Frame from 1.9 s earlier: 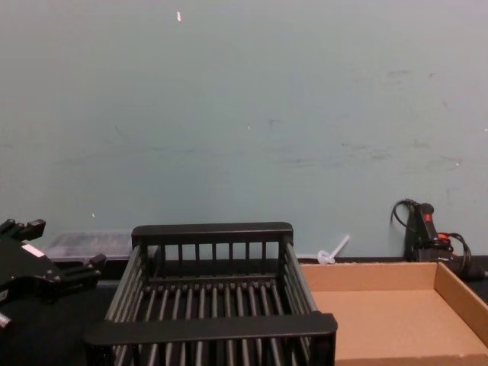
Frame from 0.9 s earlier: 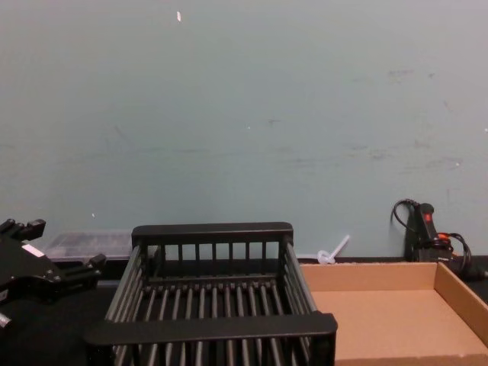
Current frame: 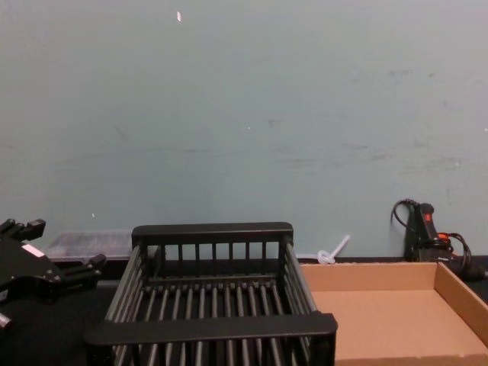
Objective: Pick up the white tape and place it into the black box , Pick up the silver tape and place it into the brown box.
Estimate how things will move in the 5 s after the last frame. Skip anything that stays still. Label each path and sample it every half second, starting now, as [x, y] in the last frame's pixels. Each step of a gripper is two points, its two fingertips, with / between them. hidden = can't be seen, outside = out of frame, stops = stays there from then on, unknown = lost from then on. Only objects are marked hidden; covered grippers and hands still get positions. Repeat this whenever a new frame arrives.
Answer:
white tape roll: hidden hidden [462, 322] [429, 293] [361, 271] [304, 262] [284, 284] [264, 306] [249, 325] [252, 327] [252, 327]
right gripper: outside outside [481, 296]/[486, 285] [445, 270]/[455, 262] [378, 246]/[387, 239] [320, 237]/[329, 230] [303, 235]/[314, 226] [285, 234]/[299, 223] [269, 234]/[288, 219] [258, 240]/[297, 213] [270, 243]/[316, 212]

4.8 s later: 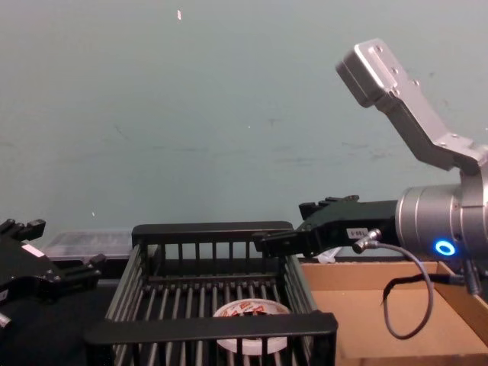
right gripper: [255, 242]/[301, 211] [293, 246]/[339, 213] [332, 261]/[376, 229] [373, 324]/[410, 305] outside outside outside outside outside outside outside

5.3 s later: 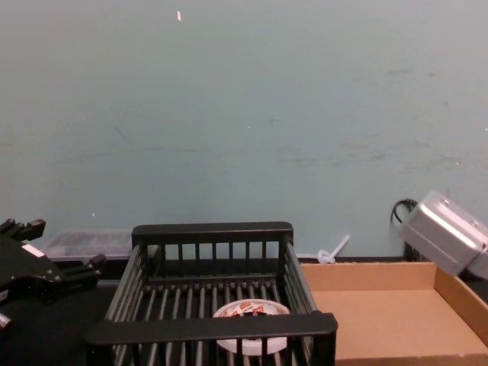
silver tape roll: hidden hidden hidden [398, 329] [412, 294] [415, 298] [415, 313] [414, 329] stops
right gripper: outside outside outside [397, 311]/[408, 301] [413, 278]/[424, 271] [415, 277]/[432, 268] [408, 280]/[439, 266] [400, 283]/[447, 264] [407, 281]/[458, 254] [417, 278]/[469, 242] [427, 274]/[481, 230]

